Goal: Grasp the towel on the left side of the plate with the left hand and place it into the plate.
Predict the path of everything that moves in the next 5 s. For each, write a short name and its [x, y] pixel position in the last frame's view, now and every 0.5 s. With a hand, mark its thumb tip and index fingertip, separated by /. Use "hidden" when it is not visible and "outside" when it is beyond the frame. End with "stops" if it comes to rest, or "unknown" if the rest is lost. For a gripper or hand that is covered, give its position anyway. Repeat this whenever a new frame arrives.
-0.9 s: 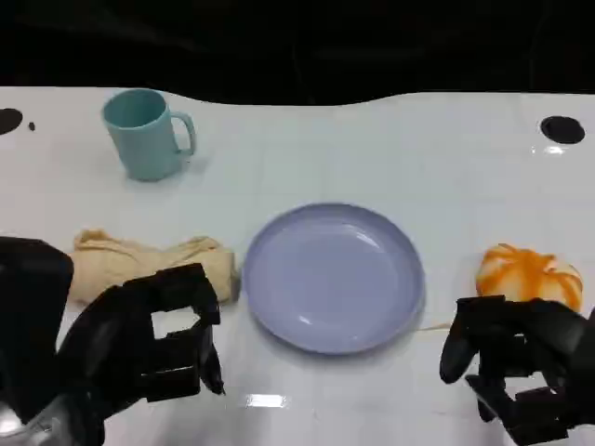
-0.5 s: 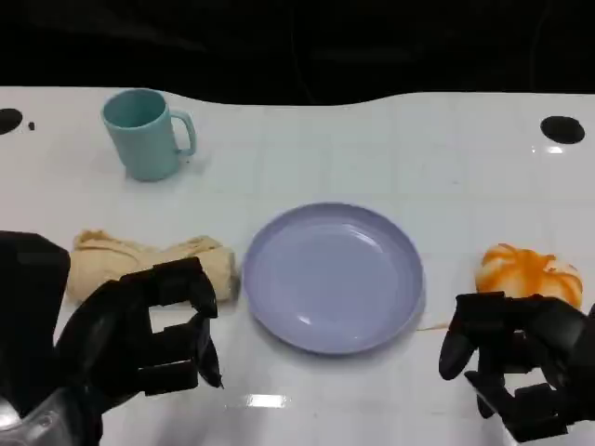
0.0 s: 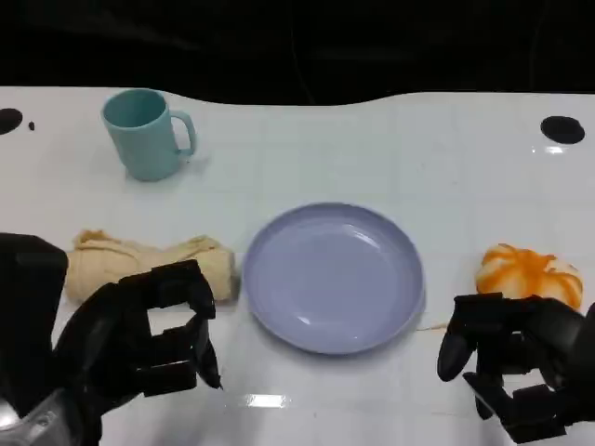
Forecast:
rolled beige towel: [151, 270] [151, 270] [151, 270] [151, 270] [148, 269] [139, 284] [157, 241] [223, 232] [272, 249] [289, 267] [305, 285]
left black robot hand: [218, 387]/[210, 317] [218, 312]/[236, 257] [185, 309]/[208, 218] [153, 300]/[188, 203] [167, 294]/[195, 236] [161, 307]/[194, 255] [173, 271]/[201, 205] [233, 272]/[267, 201] [274, 284]/[320, 209] [284, 286]/[336, 205] [294, 288]/[353, 201]

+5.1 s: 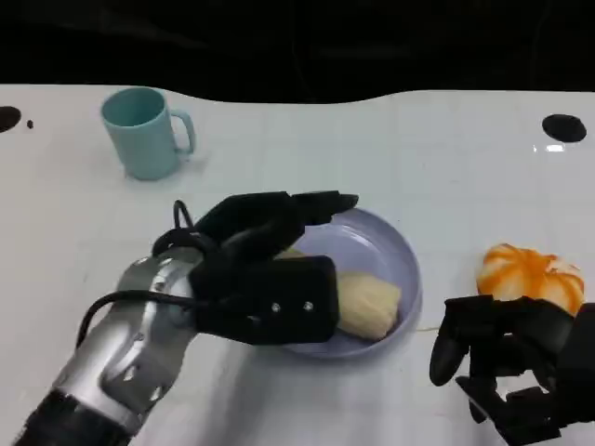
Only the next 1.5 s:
left black robot hand: [296, 288]/[356, 200] [271, 324]/[306, 240] [247, 360]/[256, 280] [222, 396]/[206, 320]

